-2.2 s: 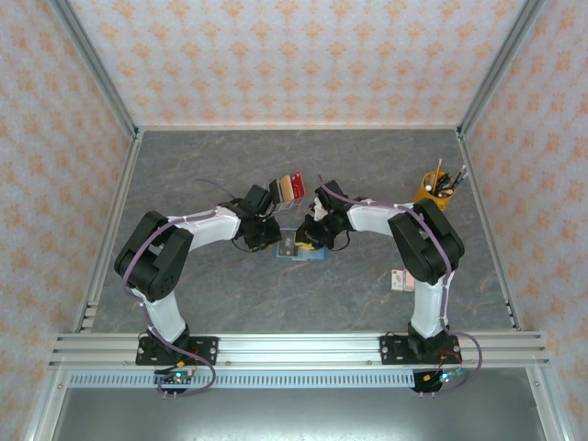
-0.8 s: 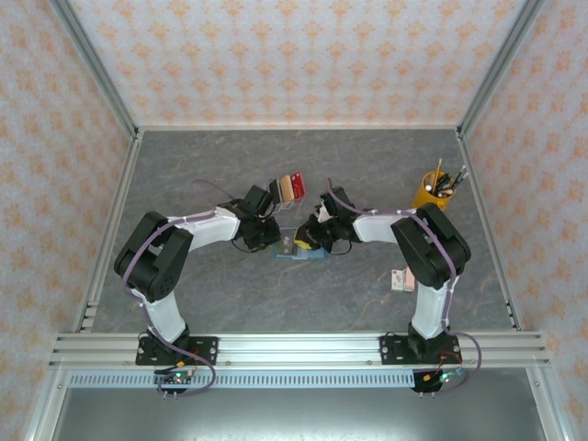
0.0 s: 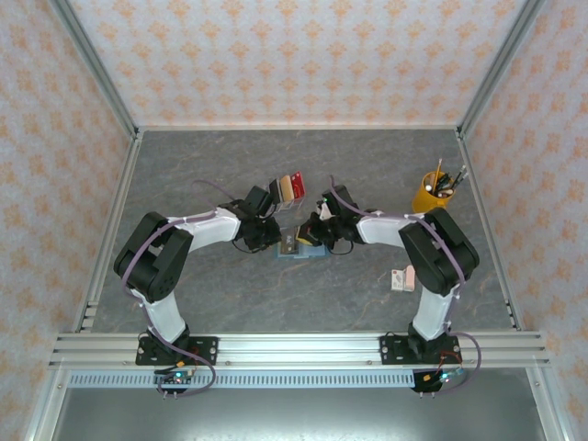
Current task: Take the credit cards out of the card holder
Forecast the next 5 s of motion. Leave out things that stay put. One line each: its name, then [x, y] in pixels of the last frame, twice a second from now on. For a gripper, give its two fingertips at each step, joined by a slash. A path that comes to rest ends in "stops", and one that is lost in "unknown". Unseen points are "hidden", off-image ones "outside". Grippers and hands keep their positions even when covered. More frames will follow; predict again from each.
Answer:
black VIP card: [290, 241] [308, 237] [303, 218] [297, 208] [278, 195] [275, 189] stops
robot's left gripper: [275, 243]/[277, 241] [272, 240]/[281, 235] [287, 231]/[301, 219] [299, 213]/[300, 211] [273, 207]/[274, 207] [269, 186]/[269, 186] [274, 188]/[275, 188] [270, 188]/[279, 187] [257, 192]/[282, 188] [207, 234]/[240, 224] [208, 242]/[239, 229]
robot's right gripper: [298, 237]/[298, 238] [315, 235]/[315, 235] [311, 216]/[311, 216] [309, 212]/[309, 212] [324, 220]/[341, 232] [333, 228]/[358, 241] [332, 228]/[357, 241] [332, 229]/[357, 242] [332, 231]/[358, 243] [294, 240]/[321, 240] [290, 241]/[314, 236]

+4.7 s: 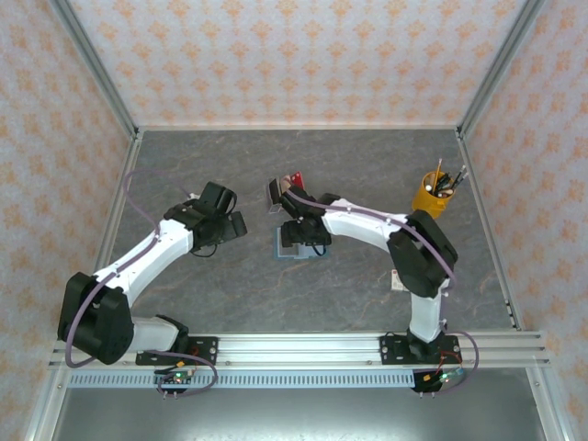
blue card holder: [301, 243] [304, 242] [306, 241] [306, 241] [306, 241] [306, 241] [306, 241] [306, 241] [302, 241] [288, 243] [288, 243]
gold card: hidden hidden hidden hidden hidden hidden hidden hidden [288, 241] [274, 243] [275, 243]
robot's left gripper: [204, 239]/[236, 228] [212, 241]/[242, 228] [240, 240]/[259, 230] [268, 244]/[277, 239] [280, 240]/[286, 236] [283, 240]/[288, 237] [284, 240]/[289, 237] [288, 240]/[292, 238] [284, 237]/[285, 237] [274, 239]/[281, 237] [292, 239]/[299, 235]
robot's right gripper: [291, 241]/[316, 239] [290, 241]/[314, 235] [296, 239]/[315, 234] [301, 238]/[314, 235] [302, 237]/[312, 235] [302, 237]/[311, 236] [302, 237]/[311, 236] [302, 237]/[310, 236] [301, 239]/[314, 238] [299, 228]/[320, 232] [320, 215]/[343, 223]

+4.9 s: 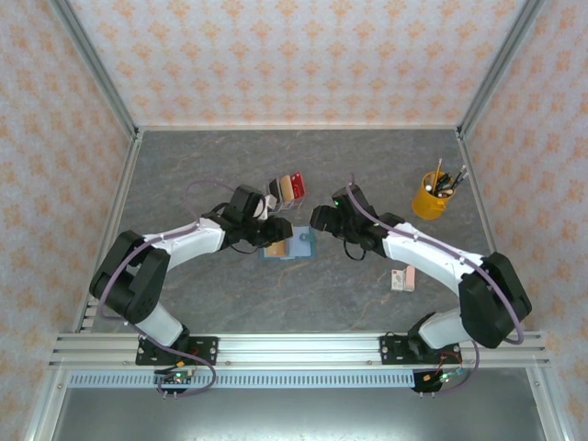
second black VIP card: hidden hidden hidden [294, 241] [294, 241] [295, 241] [296, 241] [296, 240] [278, 241] [277, 216] [275, 191]
robot's left gripper: [286, 238]/[293, 234] [288, 234]/[294, 230] [275, 234]/[280, 230] [280, 237]/[284, 233] [282, 240]/[287, 236] [285, 240]/[289, 236] [287, 240]/[290, 238] [289, 238]/[289, 238] [273, 237]/[273, 237] [243, 225]/[243, 225] [265, 192]/[266, 192]
robot's right gripper: [317, 218]/[340, 226] [324, 217]/[346, 224] [306, 224]/[314, 224] [301, 236]/[305, 236] [302, 238]/[306, 237] [302, 237]/[306, 237] [303, 238]/[305, 237] [303, 237]/[306, 237] [303, 237]/[307, 237] [300, 220]/[318, 221] [323, 228]/[355, 231]

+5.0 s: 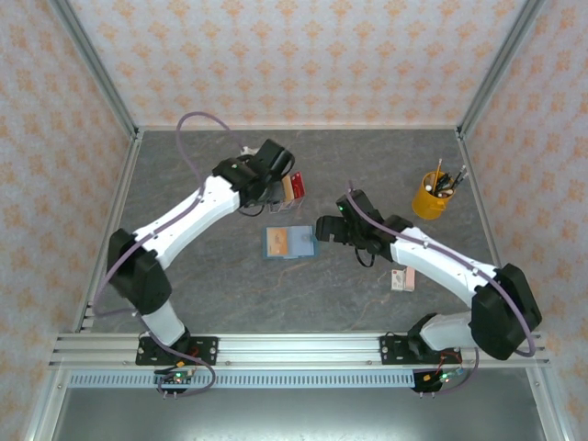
robot's left gripper: [266, 192]/[266, 192] [274, 180]/[274, 180] [273, 182]/[276, 181] [275, 189]/[280, 188] [232, 213]/[255, 204] [194, 251]/[225, 235] [212, 253]/[239, 237] [221, 251]/[246, 234] [222, 251]/[247, 234] [229, 251]/[253, 234] [246, 240]/[264, 228]
robot's right gripper: [323, 228]/[355, 231] [327, 234]/[359, 237] [326, 236]/[357, 239] [323, 234]/[354, 238] [313, 228]/[342, 230] [284, 229]/[314, 223] [288, 236]/[317, 228] [285, 239]/[313, 229] [284, 242]/[311, 230] [285, 240]/[314, 231] [277, 234]/[299, 238]

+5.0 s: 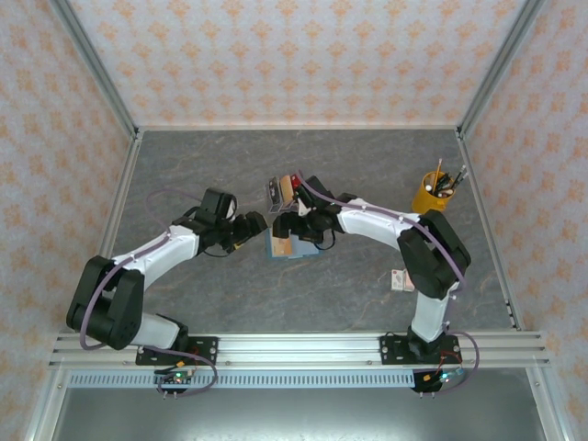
gold card: [281, 242] [282, 242] [282, 242] [282, 242] [283, 241] [283, 241] [282, 241] [282, 241] [282, 241] [284, 240] [292, 234]
robot's left gripper: [246, 240]/[264, 228] [259, 238]/[265, 234] [271, 235]/[272, 234] [272, 237]/[272, 237] [273, 236]/[273, 236] [273, 236]/[273, 236] [272, 237]/[272, 236] [272, 237]/[272, 236] [272, 237]/[273, 236] [269, 239]/[270, 238] [268, 240]/[268, 240]
robot's right gripper: [277, 234]/[299, 238] [280, 239]/[291, 242] [285, 236]/[294, 239] [289, 235]/[296, 237] [292, 235]/[296, 237] [290, 235]/[294, 237] [289, 235]/[292, 237] [287, 234]/[291, 236] [285, 236]/[287, 237] [287, 235]/[287, 235] [295, 231]/[295, 231]

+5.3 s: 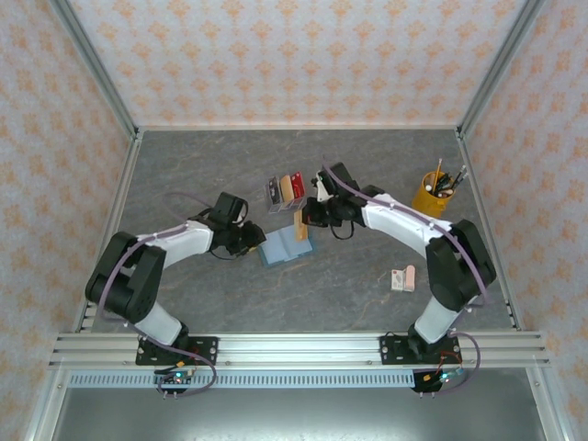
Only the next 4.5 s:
gold card: [300, 225] [290, 180] [287, 187] stops
robot's left gripper: [257, 244]/[263, 240] [215, 244]/[237, 231] [205, 252]/[232, 237] [205, 254]/[233, 239] [211, 253]/[239, 238] [222, 251]/[248, 235] [238, 253]/[262, 238] [251, 244]/[266, 233] [259, 250]/[268, 243] [261, 250]/[270, 244]
robot's right gripper: [304, 219]/[304, 219] [293, 175]/[293, 175] [289, 178]/[289, 178] [288, 182]/[292, 181] [289, 187]/[300, 187] [299, 221]/[319, 221] [292, 233]/[311, 235] [293, 237]/[308, 239] stops

